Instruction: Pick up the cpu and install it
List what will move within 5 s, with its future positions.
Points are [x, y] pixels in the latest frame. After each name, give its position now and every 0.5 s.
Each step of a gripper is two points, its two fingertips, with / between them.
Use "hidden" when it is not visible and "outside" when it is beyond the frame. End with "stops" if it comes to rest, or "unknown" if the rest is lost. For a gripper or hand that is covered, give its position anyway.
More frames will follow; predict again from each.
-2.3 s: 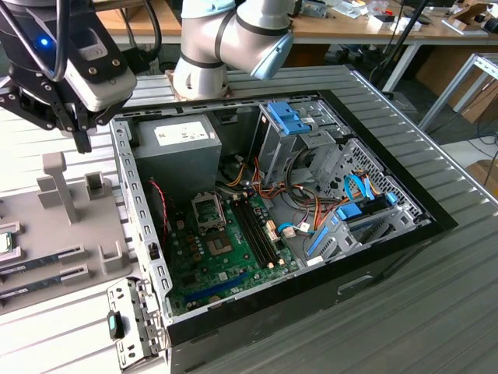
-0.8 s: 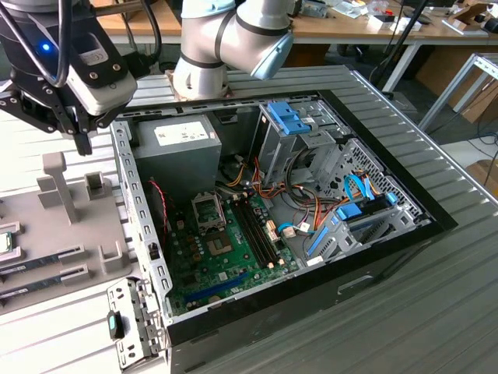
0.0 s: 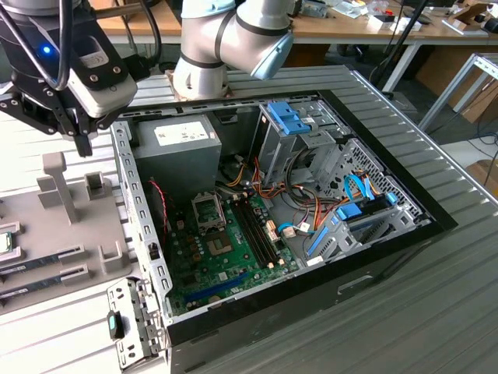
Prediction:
gripper: [86, 150]/[85, 150] [86, 151]/[85, 151] [86, 151]/[85, 151] [86, 152]/[86, 152] [86, 153]/[86, 153] [86, 153]/[86, 154] [85, 155]/[84, 155] [78, 156]/[78, 156] [74, 158]/[74, 158] stops

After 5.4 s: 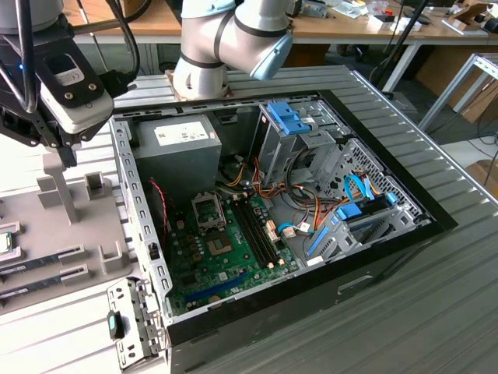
gripper: [70, 160]/[70, 160] [69, 161]/[68, 161] [67, 161]/[67, 161] [65, 162]/[65, 162] [62, 163]/[62, 163] [60, 164]/[60, 164] [58, 165]/[58, 165] [56, 165]/[55, 165] [53, 166]/[53, 166] [50, 167]/[50, 167] [48, 168]/[48, 168]

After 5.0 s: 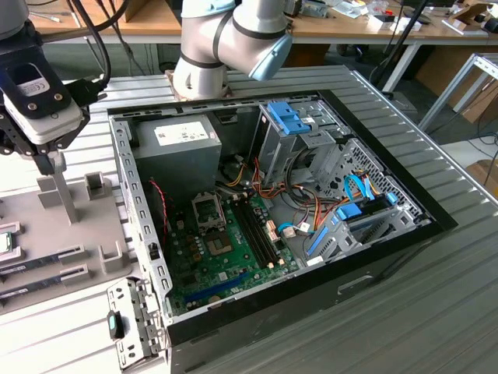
gripper: [48, 168]/[48, 168] [46, 168]/[45, 168] [44, 169]/[43, 169] [42, 169]/[41, 170] [39, 170]/[38, 170] [36, 171]/[35, 171] [33, 172]/[33, 172] [31, 172]/[30, 172] [27, 173]/[26, 173] stops

